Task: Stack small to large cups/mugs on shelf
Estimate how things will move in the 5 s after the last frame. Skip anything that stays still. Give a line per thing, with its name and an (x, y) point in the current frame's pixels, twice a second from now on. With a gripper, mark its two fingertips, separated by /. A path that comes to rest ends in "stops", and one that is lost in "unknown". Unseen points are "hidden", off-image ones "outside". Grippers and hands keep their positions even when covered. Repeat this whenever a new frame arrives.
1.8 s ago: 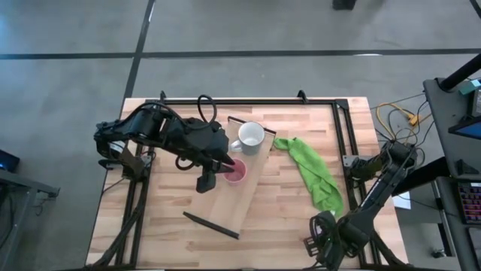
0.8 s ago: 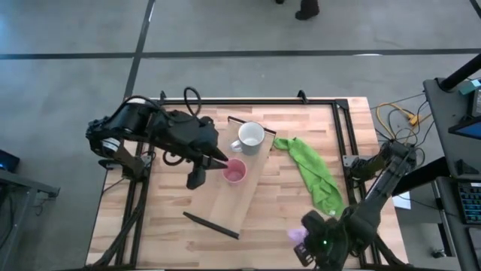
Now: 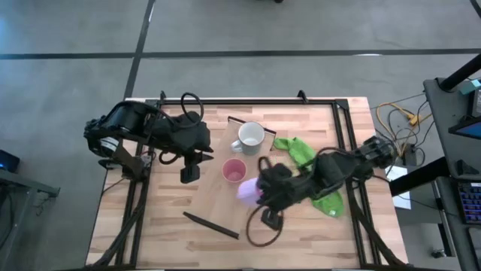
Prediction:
purple mug: (250, 192) (235, 196) (234, 196) (235, 196) (236, 196) (237, 196) (238, 196) stops
robot's left gripper: (212, 151)/(212, 157) (211, 152)/(211, 156) (209, 171)/(210, 176) (219, 190)/(220, 195) (231, 197)/(232, 202) (231, 197)/(232, 202) (230, 194)/(231, 198) (230, 194)/(231, 199) (230, 195)/(232, 201) (233, 193)/(235, 203) (234, 194)/(237, 202)
robot's right gripper: (257, 202)/(257, 202) (241, 203)/(241, 203) (240, 203)/(240, 203) (240, 203)/(240, 203) (241, 203)/(241, 203) (242, 203)/(242, 203) (247, 205)/(247, 205) stops

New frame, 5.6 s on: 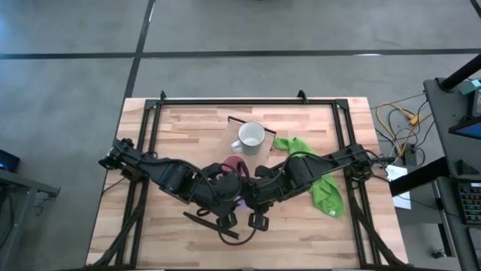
robot's left gripper: (236, 196)/(238, 204) (233, 195)/(236, 203) (233, 195)/(236, 203) (235, 192)/(238, 199) (237, 191)/(240, 199) (237, 191)/(240, 199) (237, 191)/(240, 198) (238, 194)/(239, 195) (238, 194)/(238, 195) (232, 193)/(232, 195) (230, 205)/(230, 207)
robot's right gripper: (248, 203)/(248, 203) (250, 204)/(250, 204) (251, 204)/(251, 204) (251, 204)/(251, 204) (252, 204)/(252, 204) (252, 203)/(252, 203) (251, 202)/(251, 202) (251, 202)/(251, 202) (252, 203)/(252, 201) (256, 204)/(257, 199) (259, 195)/(260, 191)

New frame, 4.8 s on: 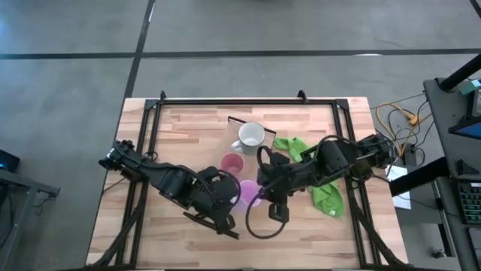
purple mug: (247, 194) (235, 203) (224, 200) (218, 202) (218, 198) stops
robot's left gripper: (233, 201)/(233, 202) (222, 211)/(223, 212) (211, 210)/(212, 212) (204, 217)/(205, 219) (208, 212)/(209, 214) (208, 212)/(209, 214) (203, 206)/(205, 210) (202, 210)/(204, 214) (199, 205)/(200, 210) (200, 207)/(201, 212) (200, 179)/(202, 184)
robot's right gripper: (259, 196)/(259, 192) (262, 195)/(262, 191) (264, 198)/(264, 194) (269, 211)/(269, 207) (270, 213)/(270, 209) (270, 213)/(270, 208) (270, 214)/(270, 209) (269, 213)/(269, 209) (266, 215)/(266, 211) stops

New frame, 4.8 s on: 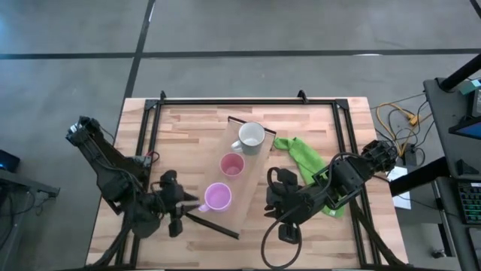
robot's left gripper: (199, 200)/(200, 206) (205, 162)/(205, 162) (217, 157)/(217, 157) (225, 159)/(225, 159) (220, 155)/(220, 155) (204, 145)/(204, 145) (181, 130)/(181, 130) (169, 114)/(169, 114) (158, 101)/(158, 101) (152, 104)/(152, 104) (155, 118)/(155, 118)
robot's right gripper: (265, 214)/(265, 210) (264, 212)/(264, 208) (264, 212)/(264, 207) (264, 212)/(265, 207) (265, 211)/(265, 208) (271, 190)/(271, 190) (293, 160)/(293, 160) (324, 138)/(324, 138) (299, 111)/(299, 111) (287, 108)/(287, 108) (293, 117)/(293, 117)

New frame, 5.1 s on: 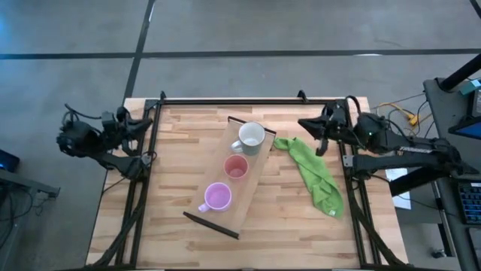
robot's left gripper: (157, 121)/(157, 121) (167, 136)/(167, 136) (175, 158)/(175, 158) (183, 163)/(183, 163) (186, 168)/(186, 168) stops
robot's right gripper: (296, 120)/(296, 120) (306, 134)/(306, 134) (309, 146)/(309, 146) (307, 147)/(307, 147) (305, 150)/(305, 150) stops

